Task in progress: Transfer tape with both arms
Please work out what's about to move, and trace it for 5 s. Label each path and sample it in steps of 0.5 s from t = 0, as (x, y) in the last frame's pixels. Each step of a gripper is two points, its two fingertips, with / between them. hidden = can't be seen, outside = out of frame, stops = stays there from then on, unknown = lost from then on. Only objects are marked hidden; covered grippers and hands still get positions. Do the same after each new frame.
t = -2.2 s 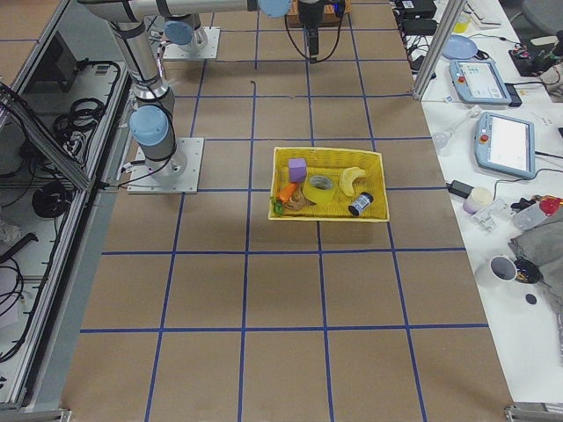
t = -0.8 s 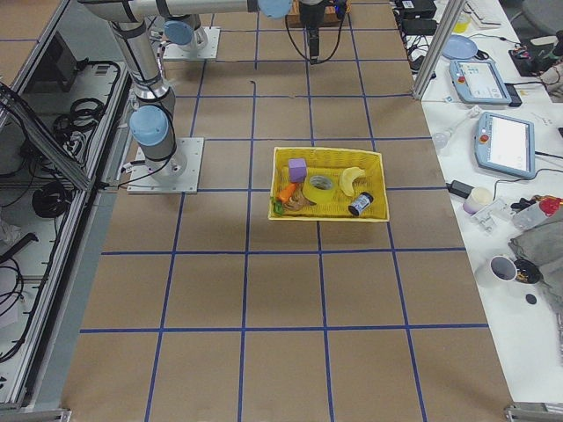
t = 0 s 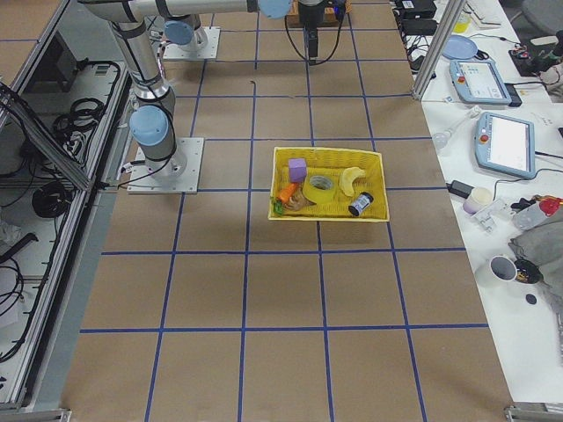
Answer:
yellow tape roll: (319, 188) (319, 188) (319, 188) (319, 188) (319, 188) (319, 188) (322, 182) (328, 169) (335, 155) (336, 138) (328, 115)
left gripper: (312, 65)/(312, 60) (312, 66)/(312, 61) (318, 74)/(316, 67) (335, 97)/(329, 84) (335, 136)/(327, 124) (333, 176)/(324, 166) (335, 194)/(326, 185) (341, 181)/(334, 174) (346, 168)/(342, 163) (347, 151)/(344, 147) (337, 126)/(335, 122)

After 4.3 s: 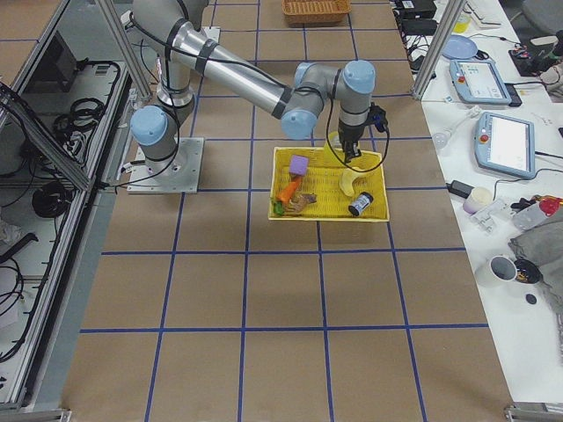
yellow tape roll: (339, 146) (330, 123) (322, 101) (316, 83) (318, 85) (319, 86) (325, 89) stops
left gripper: (350, 159)/(347, 156) (340, 135)/(338, 131) (331, 110)/(329, 106) (323, 91)/(322, 87) (324, 92)/(323, 88) (325, 93)/(324, 90) (331, 97)/(329, 91) (328, 93)/(326, 86) (318, 84)/(317, 77) (308, 76)/(308, 68) (303, 69)/(303, 61)

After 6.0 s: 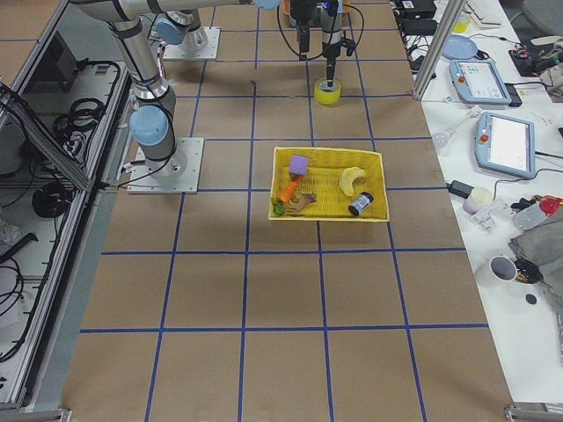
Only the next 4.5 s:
yellow tape roll: (327, 91) (328, 82) (330, 62) (335, 19) hidden hidden hidden hidden hidden hidden
right gripper: (330, 87)/(330, 81) (329, 78)/(329, 74) (329, 72)/(329, 69) outside outside outside outside outside outside outside

